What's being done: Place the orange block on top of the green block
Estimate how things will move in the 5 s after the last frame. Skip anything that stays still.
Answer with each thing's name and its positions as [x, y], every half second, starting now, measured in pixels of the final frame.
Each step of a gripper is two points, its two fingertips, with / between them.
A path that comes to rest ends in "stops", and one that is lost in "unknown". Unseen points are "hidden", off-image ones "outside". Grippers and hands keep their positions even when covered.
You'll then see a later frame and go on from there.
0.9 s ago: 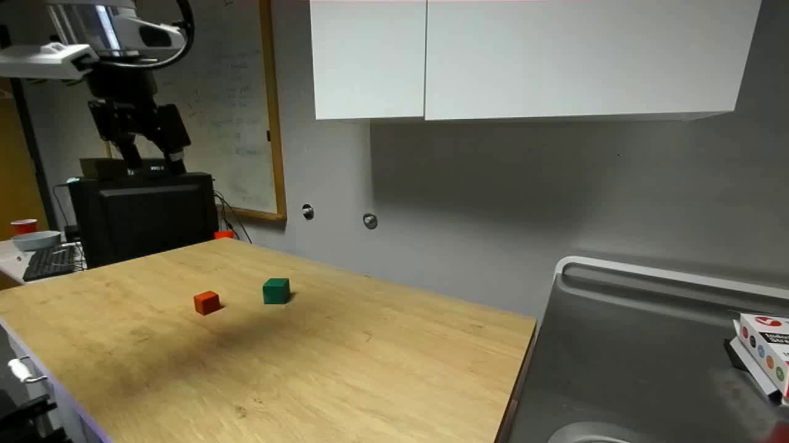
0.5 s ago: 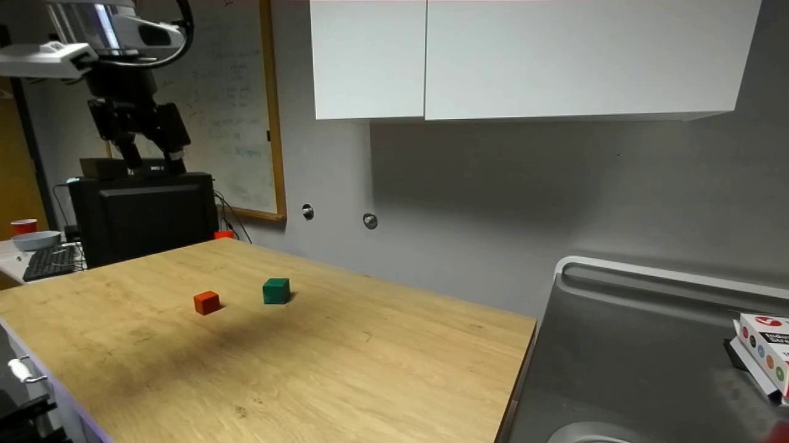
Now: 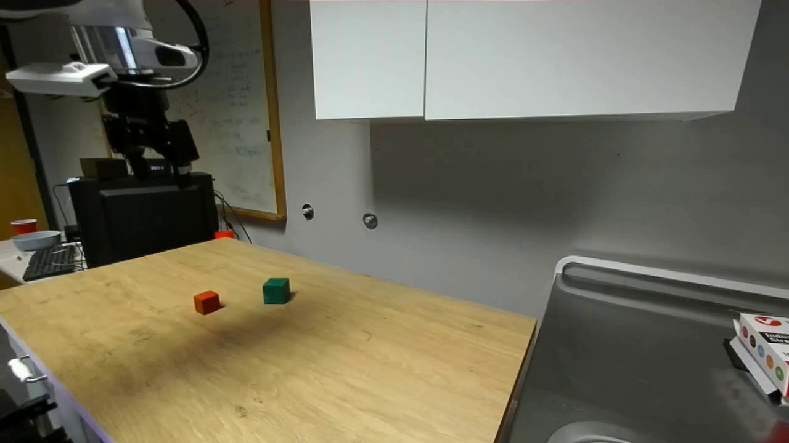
orange block: [207, 303] [207, 303] [207, 303] [207, 303] [207, 303] [206, 303] [203, 304] [207, 293] [228, 269] [255, 258] [271, 264]
gripper: [185, 189]/[146, 182] [203, 242]/[168, 232] [213, 280]/[183, 267] [230, 297]/[203, 282] [234, 307]/[211, 290] [224, 311]/[209, 296] [204, 316]/[196, 307] [205, 307]/[196, 300] [229, 277]/[220, 271] [257, 267]/[248, 261] [273, 273]/[264, 267]

